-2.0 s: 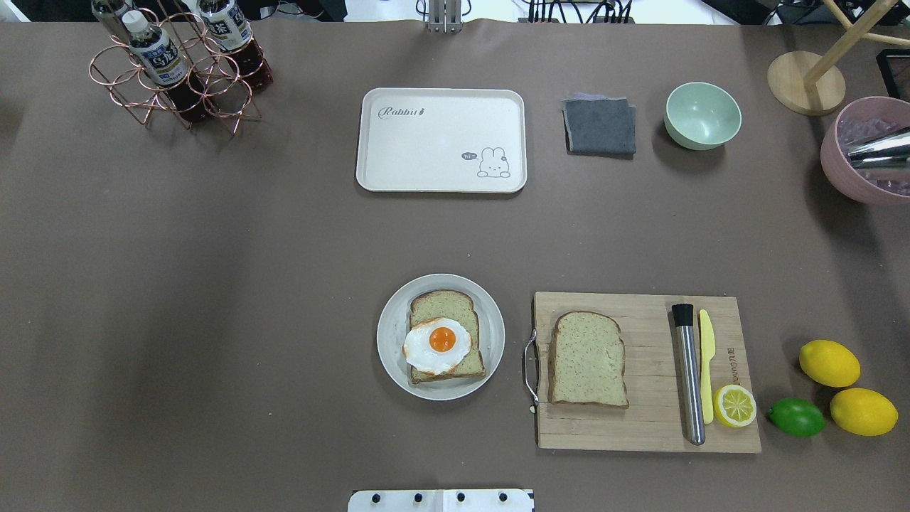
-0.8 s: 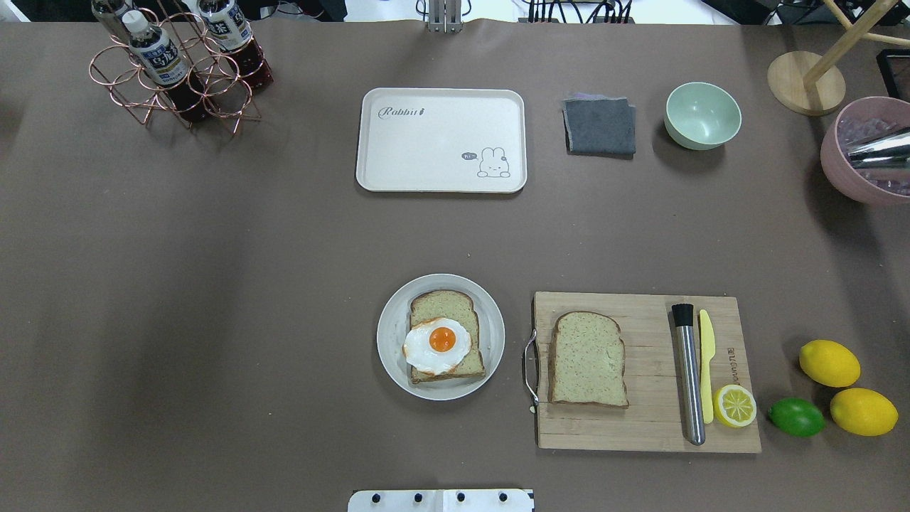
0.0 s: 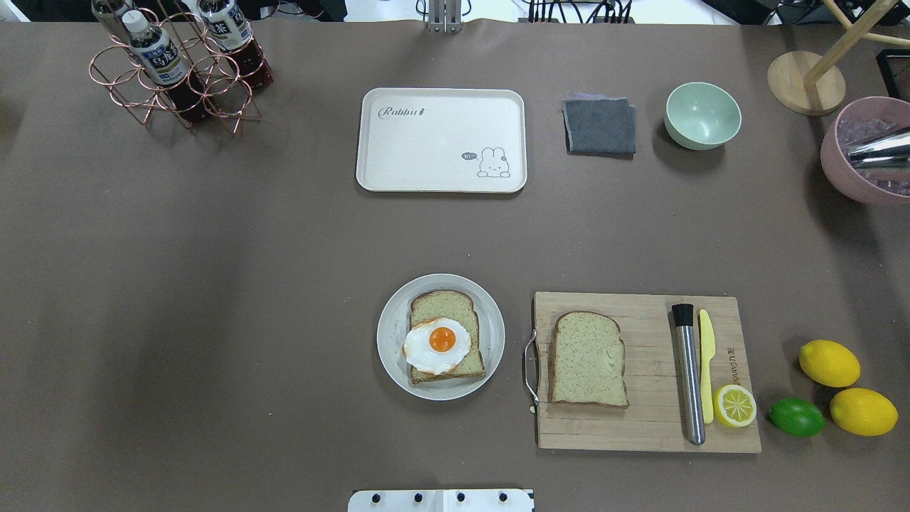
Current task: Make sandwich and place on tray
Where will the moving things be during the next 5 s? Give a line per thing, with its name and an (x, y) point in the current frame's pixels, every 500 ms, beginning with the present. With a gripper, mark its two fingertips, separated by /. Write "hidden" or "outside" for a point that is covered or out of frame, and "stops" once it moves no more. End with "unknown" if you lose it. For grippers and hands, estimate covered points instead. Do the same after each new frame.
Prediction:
robot's left gripper: outside outside outside outside outside outside outside outside/(45, 147) (78, 171)/(131, 156) (151, 197)/(204, 180) (175, 206)/(227, 188)
robot's right gripper: outside outside outside outside outside outside outside outside (818, 154)/(865, 158) (750, 181)/(795, 186) (656, 235)/(705, 241)

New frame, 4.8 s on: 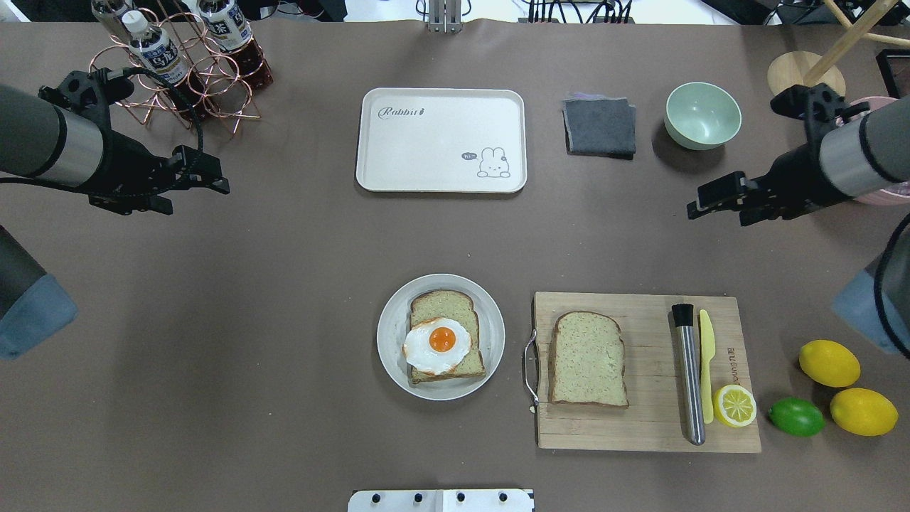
plain bread slice: (589, 360) (589, 360) (589, 360) (589, 360) (589, 360) (589, 360) (590, 360) (590, 360) (589, 361) (583, 359) (559, 350)
robot's right gripper: (693, 212)/(741, 218) (628, 262)/(676, 266) (612, 298)/(662, 298) (609, 323)/(656, 322) (603, 347)/(644, 345) (603, 363)/(643, 362) (618, 367)/(639, 366) (616, 368)/(634, 367) (613, 370)/(624, 370) (612, 369)/(614, 369) (595, 358)/(596, 359)

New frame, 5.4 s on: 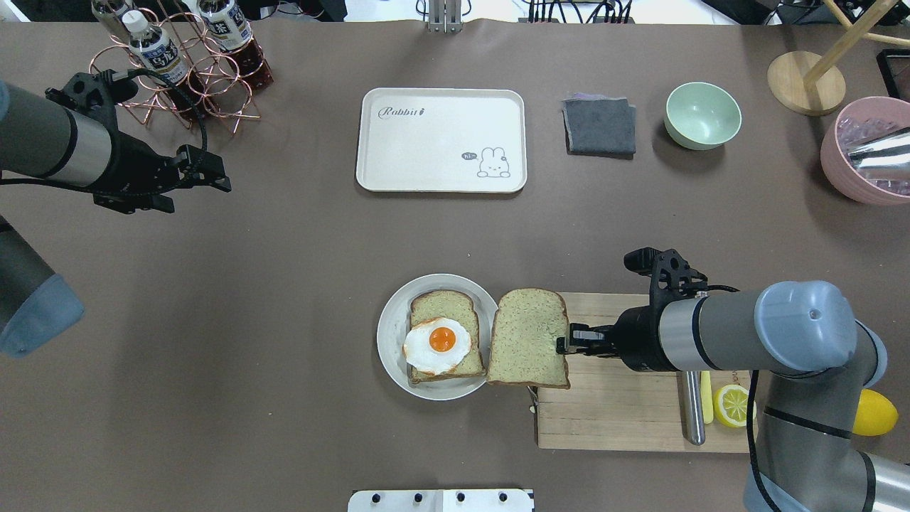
plain bread slice: (529, 338) (492, 327) (460, 318) (450, 317) (445, 323) stops
robot's left gripper: (173, 204)/(225, 186) (173, 204)/(226, 186) (173, 205)/(225, 186) (172, 202)/(224, 183) (172, 202)/(224, 184) (174, 201)/(226, 183) (177, 200)/(229, 181) (216, 206)/(267, 187) (288, 252)/(334, 235) (330, 302)/(369, 290) (352, 329)/(381, 320)
robot's right gripper: (559, 346)/(560, 346) (523, 336)/(525, 336) (489, 325)/(491, 326) (477, 323)/(479, 324) (473, 332)/(474, 332) (469, 337)/(472, 337) (452, 327)/(487, 335) (463, 291)/(509, 306) (507, 248)/(551, 267) (527, 240)/(570, 260) (530, 240)/(574, 260)

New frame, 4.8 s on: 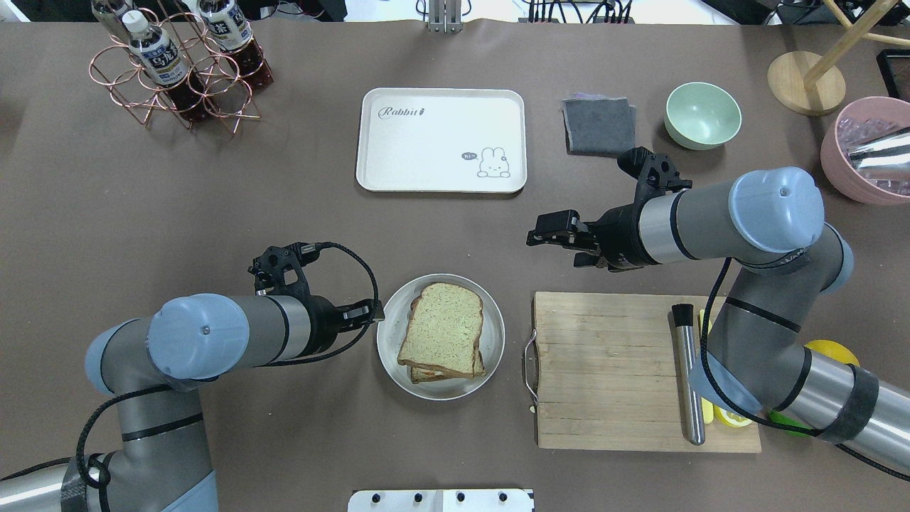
plain bread slice: (442, 330) (442, 330) (442, 330) (442, 312) (442, 296) (426, 260) (420, 203) (442, 147) (449, 127) (440, 118) (439, 116)
round white plate: (441, 337) (441, 337) (441, 337) (445, 329) (445, 315) (430, 279) (423, 222) (442, 166) (453, 142) (443, 133) (441, 132)
bread slice: (445, 337) (445, 337) (445, 337) (448, 326) (448, 310) (433, 275) (427, 218) (447, 161) (455, 139) (445, 130) (444, 129)
fried egg: (437, 344) (437, 344) (437, 344) (440, 331) (441, 316) (426, 281) (420, 224) (442, 167) (452, 143) (443, 134) (441, 132)
robot's left gripper: (345, 321)/(379, 311) (361, 333)/(383, 327) (370, 337)/(391, 331) (383, 334)/(385, 334) (383, 322)/(384, 322) (370, 292)/(371, 292) (357, 239)/(359, 238) (384, 187)/(385, 186) (398, 165)/(399, 164) (392, 154)/(393, 153) (390, 156)/(398, 150)
robot's right gripper: (529, 240)/(573, 260) (532, 241)/(575, 261) (533, 241)/(576, 261) (532, 241)/(575, 261) (531, 240)/(574, 260) (532, 242)/(576, 262) (554, 255)/(597, 275) (575, 259)/(616, 278) (581, 250)/(622, 269) stops

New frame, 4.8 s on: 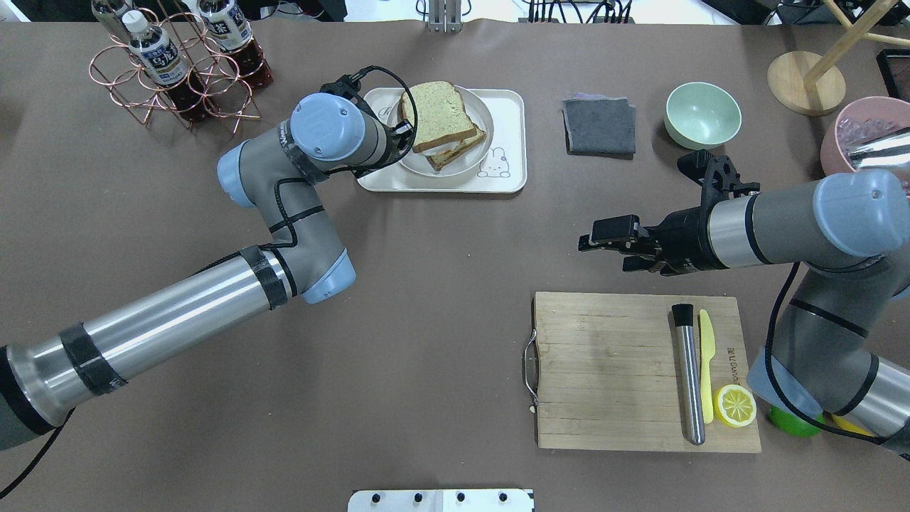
robot's left gripper: (392, 154)/(393, 153) (379, 158)/(406, 138) (360, 147)/(399, 120) (305, 130)/(346, 102) (201, 131)/(250, 108) (45, 106)/(109, 95) outside outside outside outside outside
robot's right gripper: (580, 245)/(621, 264) (580, 244)/(621, 263) (582, 240)/(623, 259) (601, 208)/(643, 230) (665, 184)/(713, 199) (785, 179)/(843, 177) outside outside outside outside outside

